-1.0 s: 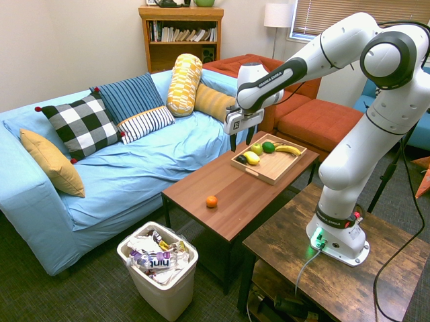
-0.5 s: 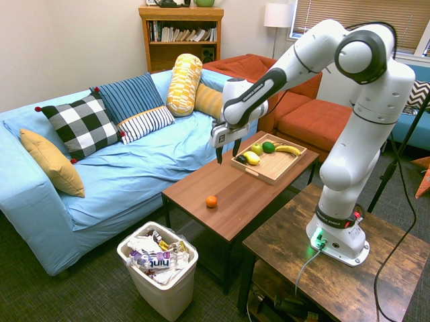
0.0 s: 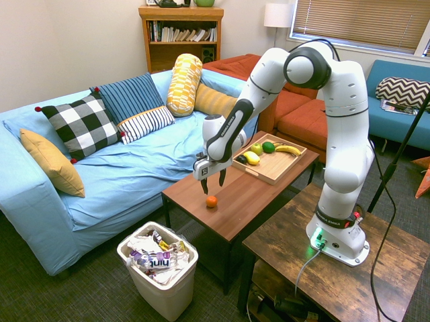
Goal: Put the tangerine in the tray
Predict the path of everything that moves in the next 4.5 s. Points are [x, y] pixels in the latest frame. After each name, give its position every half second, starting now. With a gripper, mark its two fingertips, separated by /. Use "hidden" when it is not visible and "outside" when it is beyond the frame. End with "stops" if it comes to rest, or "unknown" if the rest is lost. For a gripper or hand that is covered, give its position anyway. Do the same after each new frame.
orange tangerine: [212, 202] [212, 202] [212, 202] [212, 197] [216, 174] [249, 142] [271, 148] [273, 154] [272, 159] [272, 162]
robot gripper: [206, 195]/[221, 187] [205, 205]/[219, 197] [204, 208]/[218, 200] [206, 203]/[217, 196] [212, 178]/[221, 172] [244, 146]/[254, 142] [265, 152]/[275, 148] [268, 157]/[278, 154] [267, 162]/[277, 158] [267, 164]/[277, 161]

